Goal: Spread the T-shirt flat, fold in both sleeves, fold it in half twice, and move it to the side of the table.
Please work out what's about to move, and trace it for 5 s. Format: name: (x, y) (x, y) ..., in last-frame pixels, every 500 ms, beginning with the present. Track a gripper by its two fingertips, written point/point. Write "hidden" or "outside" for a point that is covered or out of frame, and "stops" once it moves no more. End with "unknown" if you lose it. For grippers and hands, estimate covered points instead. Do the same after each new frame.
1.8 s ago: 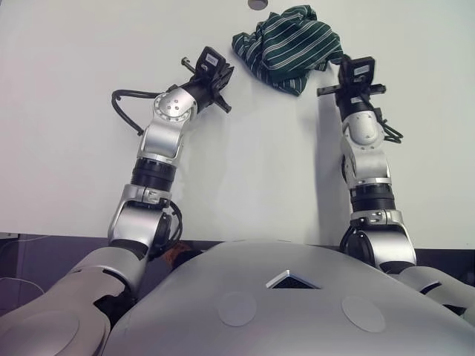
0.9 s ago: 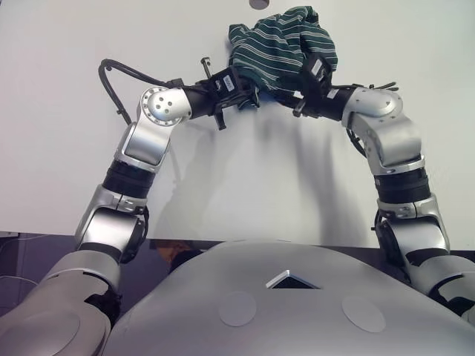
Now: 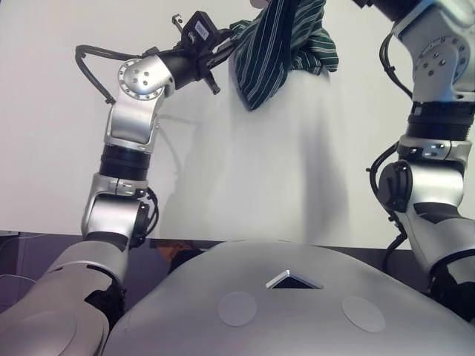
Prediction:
green striped T-shirt: (284, 40) (284, 45) (284, 48) (282, 30) (278, 14) (266, 7) (251, 79) (247, 135) (256, 129) (270, 110) (283, 91)
left gripper: (234, 31)/(238, 43) (290, 56)/(295, 66) (286, 76)/(289, 82) outside outside outside (193, 209)/(192, 213) (192, 177)/(191, 190) (191, 145)/(190, 160) (191, 128)/(191, 137) (191, 111)/(191, 114)
right gripper: outside (300, 0)/(303, 0) (310, 1)/(312, 0) outside outside outside (310, 197)/(309, 193) (323, 162)/(324, 153) (334, 115)/(336, 104) (338, 75)/(340, 67) (341, 35)/(344, 29)

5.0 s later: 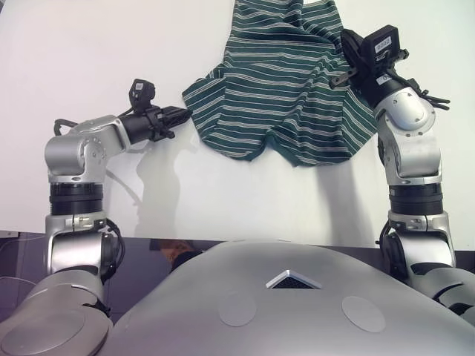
green striped T-shirt: (283, 91) (275, 93) (270, 94) (281, 92) (278, 92) (281, 91) (279, 90) (273, 89) (268, 90) (267, 96) (265, 94)
left gripper: (191, 111)/(191, 114) (176, 110)/(176, 113) (174, 111)/(175, 115) (228, 119)/(232, 127) (220, 88)/(226, 97) (217, 111)/(223, 121) (213, 102)/(220, 112) (201, 115)/(202, 133) (194, 126)/(191, 148) (206, 126)/(205, 139) (218, 105)/(218, 110)
right gripper: (341, 35)/(344, 29) (337, 55)/(340, 49) (338, 72)/(343, 67) (359, 79)/(370, 76) (355, 131)/(367, 124) (368, 122)/(382, 119) (350, 113)/(353, 109) (338, 139)/(339, 128) (327, 157)/(328, 142) (326, 147)/(326, 138) (322, 120)/(323, 115)

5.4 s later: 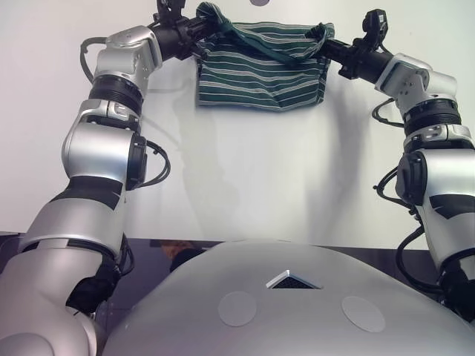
green striped T-shirt: (263, 64) (264, 64) (259, 69) (242, 80) (239, 83) (236, 92) (237, 94) (236, 87) (231, 77) (297, 63) (413, 74)
left gripper: (224, 22)/(226, 26) (236, 32)/(237, 38) (217, 78)/(217, 82) (190, 50)/(192, 66) (205, 98)/(207, 117) (214, 143)/(214, 152) (211, 132)/(211, 136) (193, 82)/(195, 86) (165, 24)/(170, 28) outside (145, 39)/(151, 37)
right gripper: (310, 44)/(312, 39) (312, 54)/(309, 42) (306, 81)/(305, 76) (296, 80)/(298, 70) (290, 117)/(294, 102) (282, 143)/(284, 133) (284, 125)/(284, 120) (270, 87)/(271, 82) (239, 48)/(242, 43) (292, 53)/(297, 45) (417, 62)/(421, 54)

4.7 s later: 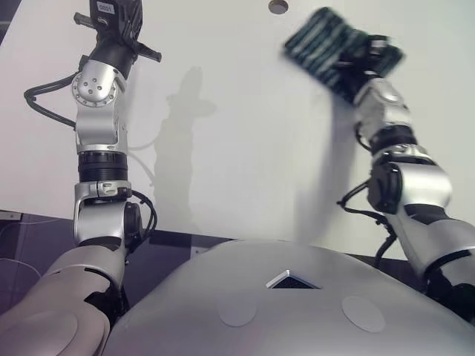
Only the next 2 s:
green striped T-shirt: (343, 56) (460, 86) hidden hidden hidden
left gripper: outside (145, 39)/(151, 37) (168, 34)/(175, 32) (167, 27)/(174, 25) (182, 30)/(190, 28)
right gripper: (335, 66)/(341, 56) (471, 59)/(474, 52) (389, 18)/(394, 14) (362, 16)/(366, 12) (355, 20)/(359, 16)

